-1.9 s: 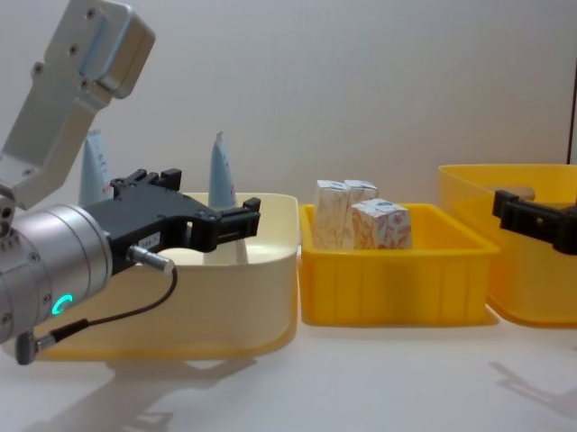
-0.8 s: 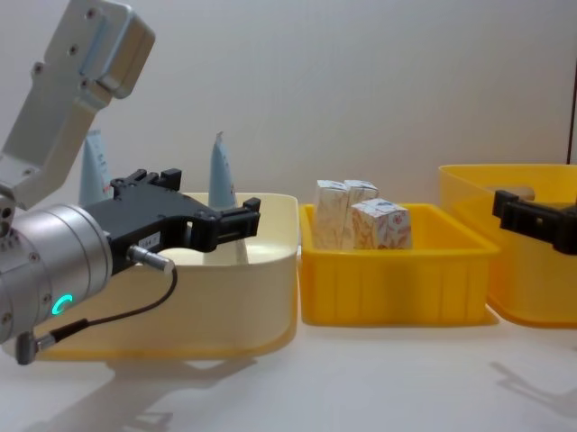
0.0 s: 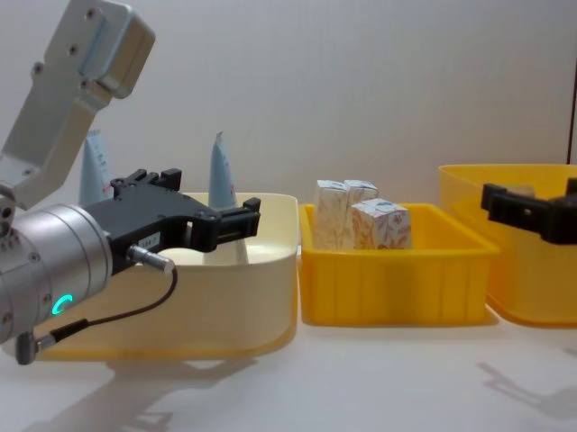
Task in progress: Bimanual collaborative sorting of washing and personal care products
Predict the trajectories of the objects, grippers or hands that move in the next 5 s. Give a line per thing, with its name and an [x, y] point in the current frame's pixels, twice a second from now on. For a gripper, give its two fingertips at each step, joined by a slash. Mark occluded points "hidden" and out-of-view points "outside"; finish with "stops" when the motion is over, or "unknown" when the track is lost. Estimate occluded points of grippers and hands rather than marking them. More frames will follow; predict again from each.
orange floral tissue pack: [381, 253] [381, 253] [381, 253] [381, 253] [381, 253] [381, 253] [382, 253] [384, 249] [385, 229] [386, 210] [401, 161]
right gripper: [487, 197]/[573, 190] [449, 151]/[534, 148] [433, 142]/[521, 141] [391, 159]/[475, 156] [357, 185]/[437, 178] [349, 212]/[425, 201] [342, 230]/[413, 220] [349, 230]/[398, 223] [354, 210]/[398, 203] [359, 189]/[399, 183] [376, 143]/[413, 137]

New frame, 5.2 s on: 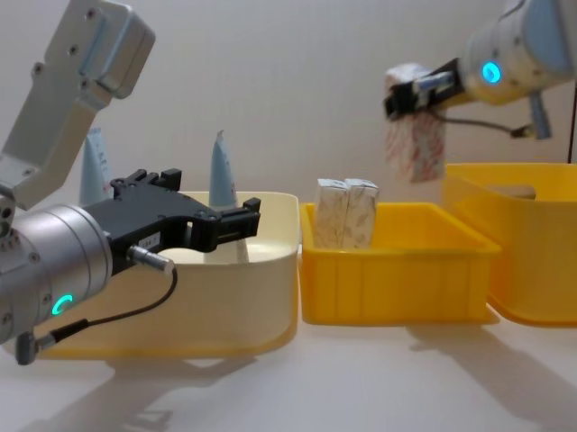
orange floral tissue pack: [416, 123] [502, 84] [561, 102] hidden hidden hidden hidden hidden hidden hidden hidden
blue and white tube: [225, 227] [225, 227] [225, 227] [225, 227] [225, 227] [225, 227] [225, 227] [218, 225] [212, 224] stops
left gripper: [173, 178]/[253, 209] [173, 178]/[253, 209] [173, 178]/[253, 209] [174, 176]/[254, 207] [176, 169]/[254, 198] [178, 170]/[253, 195] [179, 177]/[250, 198] [189, 188]/[240, 201] [198, 194]/[231, 201] [204, 195]/[226, 201] [204, 195]/[226, 201]
right gripper: [390, 108]/[427, 103] [475, 69]/[514, 67] [534, 88]/[574, 85] [536, 100]/[575, 93] [533, 104]/[575, 96] stops

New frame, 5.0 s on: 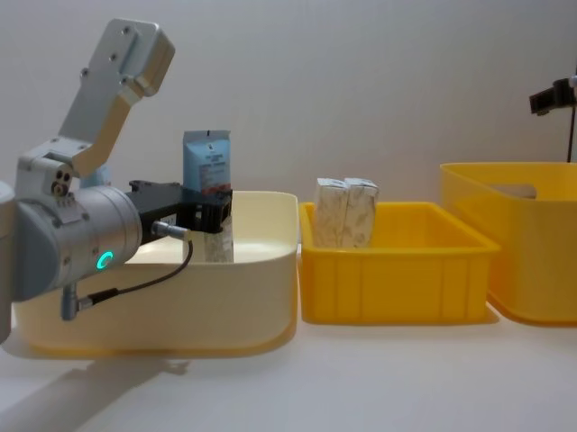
blue and white tube: [208, 224] [203, 217] [210, 184] [205, 122] [201, 34] [211, 10] [224, 4] [226, 3] [221, 6] [216, 9] [213, 12]
left gripper: [204, 195]/[226, 201] [201, 184]/[224, 189] [207, 153]/[229, 157] [197, 93]/[221, 96] [187, 16]/[212, 17] [195, 0]/[220, 0] [207, 0]/[232, 0] [209, 0]/[234, 0] [204, 0]/[229, 0] [199, 0]/[224, 0] [196, 0]/[221, 0]
right gripper: [535, 104]/[575, 97] [535, 104]/[575, 97] [535, 104]/[575, 97] [525, 103]/[575, 94] [494, 96]/[563, 82] [456, 95]/[522, 74] [417, 95]/[475, 68] [377, 102]/[426, 69] [337, 112]/[377, 73] [297, 123]/[327, 78] [266, 119]/[294, 78]

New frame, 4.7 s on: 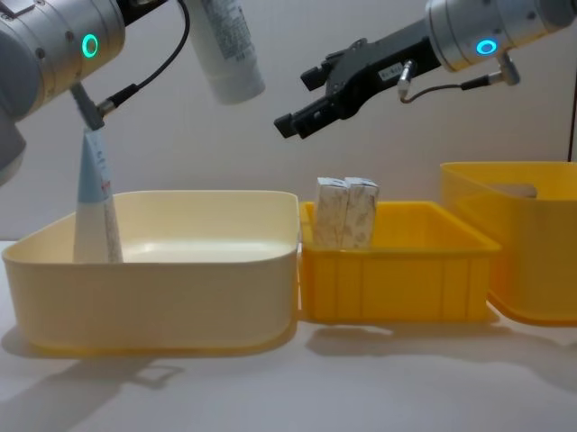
blue and white tube: [214, 10] [213, 13] [212, 15] [211, 18] [205, 22] [199, 26] [199, 26] [198, 25] [200, 25] [205, 24] [268, 11]
left gripper: [197, 0]/[222, 0] [195, 0]/[221, 0] [194, 0]/[220, 0] [193, 0]/[219, 0] [191, 0]/[216, 0] [189, 0]/[214, 0] [181, 0]/[222, 0] [172, 0]/[230, 0] [166, 0]/[237, 0] stops
right gripper: [281, 127]/[307, 80] [255, 114]/[284, 76] [230, 97]/[264, 66] [209, 76]/[246, 51] [198, 69]/[226, 49] [186, 61]/[206, 48] [186, 61]/[205, 48] [186, 60]/[204, 48] [188, 59]/[206, 47] [193, 58]/[211, 46] [257, 47]/[274, 35]

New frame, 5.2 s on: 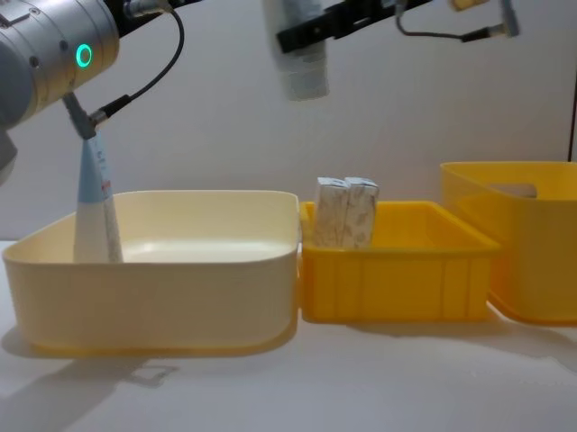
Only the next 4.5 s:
blue and white tube: [293, 5] [377, 4] [463, 37] [494, 127] [526, 217] hidden hidden hidden hidden hidden
right gripper: [282, 42]/[299, 31] [366, 45]/[383, 33] [456, 71]/[474, 59] [486, 110]/[514, 95] [515, 149]/[555, 131] [521, 150]/[568, 133] [522, 141]/[574, 128] [521, 112]/[575, 101] [519, 68]/[575, 60] [518, 42]/[575, 35]

